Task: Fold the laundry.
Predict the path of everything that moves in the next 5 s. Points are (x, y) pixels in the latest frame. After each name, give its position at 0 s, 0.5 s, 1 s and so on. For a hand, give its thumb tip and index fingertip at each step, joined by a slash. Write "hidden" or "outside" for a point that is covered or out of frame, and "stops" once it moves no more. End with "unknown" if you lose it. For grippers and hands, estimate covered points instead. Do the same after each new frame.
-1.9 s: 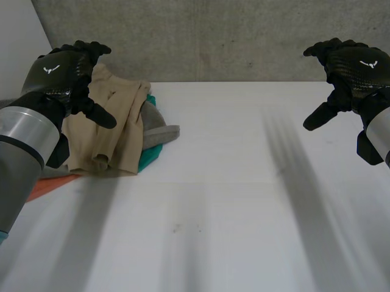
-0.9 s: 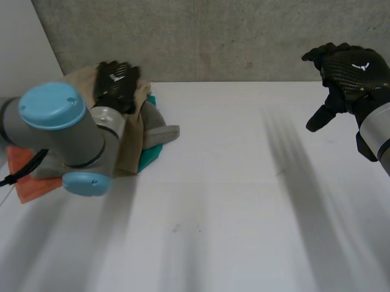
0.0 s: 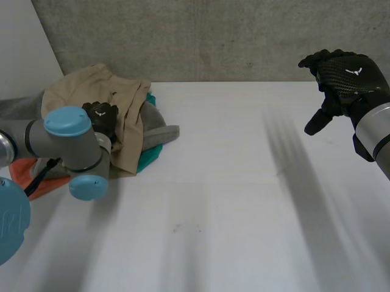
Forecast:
khaki shorts: (101, 119) (110, 122) (111, 122) (112, 123) (143, 145) (175, 166) (198, 179) (183, 157) (210, 184) (230, 203) (225, 187)
left robot hand: (114, 137)/(116, 111) (230, 196)/(256, 159) (178, 159)/(193, 132) (126, 122)/(130, 104) (127, 129)/(136, 102) (129, 136)/(142, 100) (131, 130)/(147, 90) (139, 66)/(146, 50) (178, 129)/(204, 90) (207, 176)/(246, 121) (202, 156)/(226, 117)
right robot hand: (308, 131)/(300, 65) (333, 113)/(331, 46) (326, 131)/(320, 69) (319, 149)/(310, 93) (312, 154)/(299, 98) (306, 158)/(288, 104) (302, 158)/(281, 104) (307, 139)/(289, 84) (311, 163)/(287, 112) (314, 179)/(287, 135) (309, 165)/(291, 136)

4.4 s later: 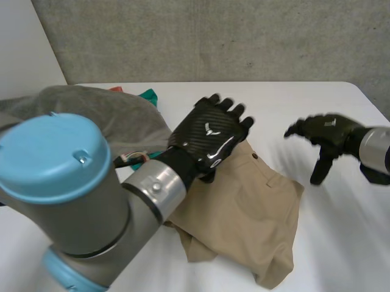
khaki shorts: (232, 206) (226, 190) (220, 175) (216, 123) (212, 63) (209, 42) (214, 151) (215, 154) stops
left robot hand: (208, 180)/(250, 122) (203, 160)/(230, 118) (197, 139)/(210, 113) outside outside outside (173, 181)/(189, 146) (198, 174)/(226, 140) (205, 173)/(220, 159) (182, 168)/(196, 150) (145, 156)/(152, 135)
right robot hand: (314, 182)/(286, 135) (310, 168)/(290, 136) (306, 154)/(294, 137) outside outside outside (277, 170)/(267, 156) (286, 189)/(274, 173) (287, 189)/(275, 172) (292, 195)/(275, 170) (302, 206)/(274, 159)

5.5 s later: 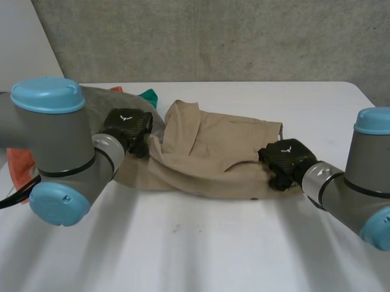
khaki shorts: (213, 156) (232, 186) (243, 59) (238, 96) (233, 182) (233, 213) (230, 215) (228, 215) (227, 209) (226, 205) (225, 197)
left robot hand: (144, 153)/(149, 134) (141, 214)/(149, 192) outside (157, 108)/(166, 94) (150, 241)/(173, 204) (155, 250)/(181, 211) (183, 195)/(204, 169) (197, 155)/(213, 139) (169, 158)/(178, 144) (164, 173)/(177, 139) (153, 248)/(173, 202)
right robot hand: (274, 184)/(263, 162) (315, 222)/(285, 198) outside (306, 101)/(292, 89) (313, 228)/(286, 206) (325, 266)/(292, 242) (318, 261)/(288, 238) (312, 257)/(284, 234) (310, 253)/(282, 230) (304, 235)/(283, 213) (297, 212)/(286, 193)

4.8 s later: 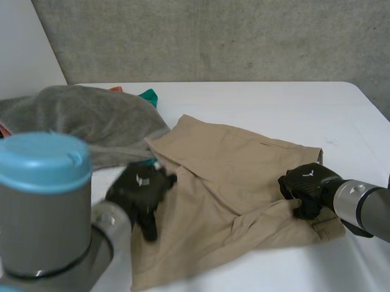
khaki shorts: (224, 198) (227, 196) (244, 178) (241, 164) (239, 156) (240, 157) (238, 159) (233, 162) (230, 163) stops
left robot hand: (151, 238)/(174, 179) (157, 263)/(171, 237) (177, 156)/(189, 130) (186, 127)/(198, 91) (188, 134)/(201, 87) (178, 174)/(193, 119) (171, 162)/(186, 107) (169, 139)/(181, 81) (172, 128)/(184, 71) (185, 137)/(199, 83) (197, 146)/(214, 94)
right robot hand: (297, 213)/(285, 195) (297, 210)/(286, 191) (307, 201)/(294, 179) (306, 157)/(294, 123) (304, 158)/(291, 115) (310, 191)/(299, 162) (296, 172)/(285, 147) (261, 151)/(244, 109) (247, 141)/(229, 89) (265, 145)/(254, 95) (283, 149)/(279, 102)

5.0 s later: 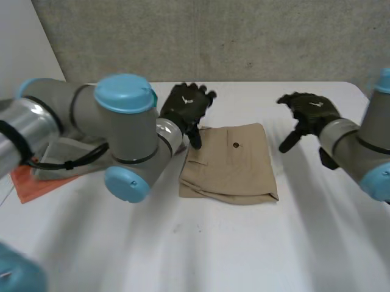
khaki shorts: (229, 164) (227, 160) (227, 155) (306, 117) (350, 120) (356, 126) stops
grey towel: (82, 130) (82, 130) (82, 130) (82, 130) (82, 130) (82, 130) (83, 129) (87, 126) (134, 128) (191, 150) (219, 161)
left robot hand: (197, 146)/(214, 94) (200, 160)/(224, 104) (202, 171)/(232, 113) (200, 160)/(229, 102) (199, 168)/(227, 112) (176, 154)/(198, 99) (110, 120)/(119, 71) (94, 133)/(103, 107) (197, 133)/(207, 114) (218, 129)/(233, 84) (171, 143)/(191, 86)
right robot hand: (283, 149)/(279, 102) (264, 160)/(261, 126) (250, 162)/(246, 139) (331, 114)/(335, 95) (374, 122)/(378, 86) outside (314, 119)/(302, 63) (301, 174)/(277, 125) (311, 178)/(290, 127) (316, 175)/(296, 123) (323, 175)/(302, 131)

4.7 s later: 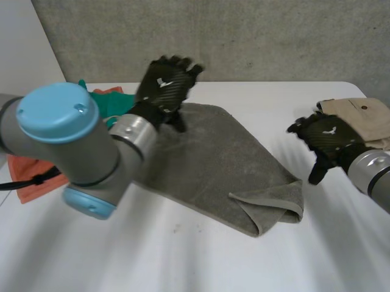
grey towel: (210, 164) (224, 160) (238, 155) (247, 153) (249, 155) (252, 151) (245, 105) (235, 49) (230, 124) (230, 142) (235, 148)
left robot hand: (183, 129)/(200, 68) (163, 153)/(184, 97) (143, 176)/(168, 127) (133, 182)/(158, 137) (136, 159)/(154, 122) (131, 128)/(141, 109) outside outside (134, 141)/(141, 123) (129, 135)/(137, 117) (129, 125)/(136, 108)
right robot hand: (313, 181)/(289, 130) (330, 170)/(311, 131) (348, 159)/(332, 133) (357, 154)/(343, 136) (354, 156)/(342, 139) (360, 148)/(346, 130) outside outside (332, 150)/(317, 128) (333, 187)/(321, 155) (311, 193)/(306, 161)

